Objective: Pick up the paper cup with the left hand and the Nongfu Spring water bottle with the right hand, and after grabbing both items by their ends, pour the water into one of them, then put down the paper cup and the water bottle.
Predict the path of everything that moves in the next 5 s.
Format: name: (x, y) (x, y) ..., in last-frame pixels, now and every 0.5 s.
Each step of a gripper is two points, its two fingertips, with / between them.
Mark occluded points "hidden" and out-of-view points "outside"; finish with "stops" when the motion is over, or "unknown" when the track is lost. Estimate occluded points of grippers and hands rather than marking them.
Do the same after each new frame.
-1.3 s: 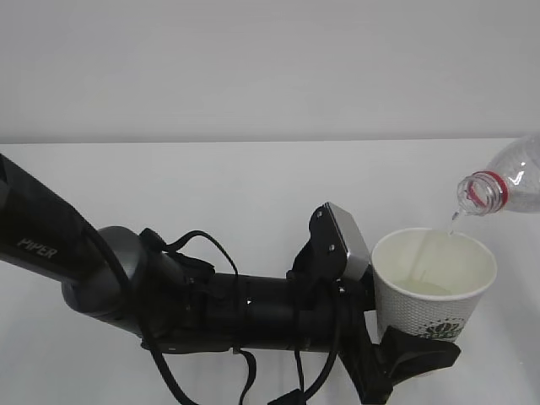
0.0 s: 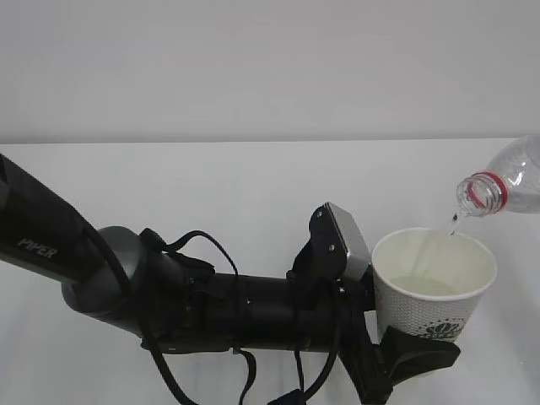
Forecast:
clear water bottle with red label: (511, 178) (511, 177) (511, 176) (511, 175) (511, 175) (511, 175) (511, 175) (511, 174) (511, 173) (514, 167) (520, 148)

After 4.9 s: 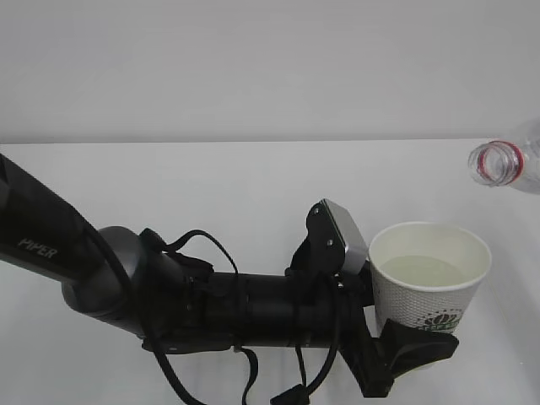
clear water bottle with red label: (517, 159) (528, 115) hidden hidden (534, 175) (531, 182) (526, 194) (521, 206) (516, 213) (510, 201) (507, 201)
robot's right gripper: outside outside outside outside outside (537, 149)/outside (514, 184)/outside (493, 201)/(528, 197) (487, 219)/(522, 216) (478, 205)/(511, 203) (474, 212)/(507, 210)

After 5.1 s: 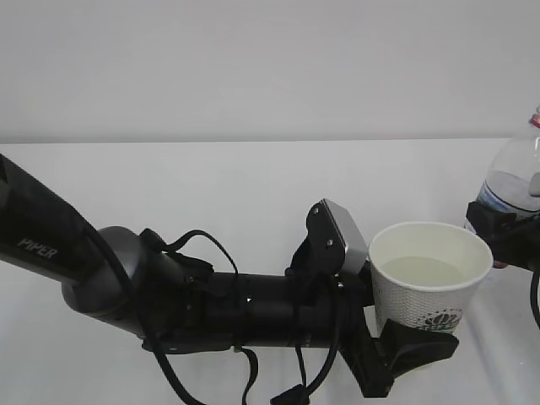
white paper cup: (428, 292) (428, 292) (428, 292) (428, 292) (427, 293) (420, 287) (405, 270) (383, 249) (331, 210) (299, 210) (265, 218)
robot's left gripper: (419, 298)/(449, 342) (419, 298)/(449, 342) (419, 298)/(449, 342) (419, 298)/(449, 342) (419, 298)/(449, 342) (416, 300)/(446, 343) (410, 285)/(443, 324) (376, 255)/(407, 285) (329, 220)/(357, 242) (303, 220)/(329, 242) (264, 231)/(292, 248)
robot's right gripper: (474, 212)/(507, 210) (470, 213)/(509, 210) (465, 207)/(513, 203) (465, 219)/(513, 215) (472, 265)/(521, 262) (501, 265)/outside (516, 252)/outside (521, 241)/outside stops

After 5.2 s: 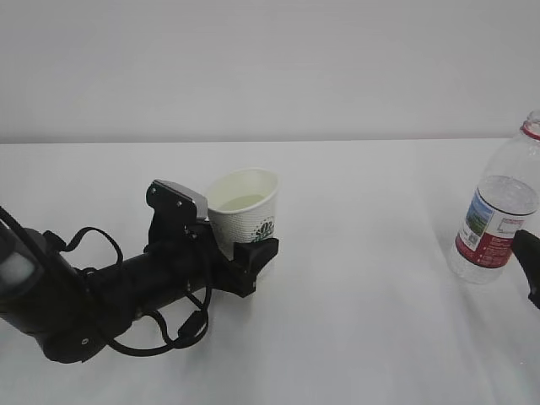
white paper cup: (244, 220) (198, 193) (160, 177) (140, 175) (139, 177) (139, 177) (138, 180) (135, 189) (132, 197) (130, 203) (130, 209)
robot's left gripper: (242, 231)/(272, 245) (198, 206)/(231, 212) (152, 195)/(186, 195) (137, 194)/(172, 192) (137, 197)/(171, 195) (138, 197)/(170, 195) (137, 198)/(171, 196) (130, 213)/(165, 211) (127, 213)/(167, 211) (125, 219)/(166, 218) (119, 234)/(165, 235)

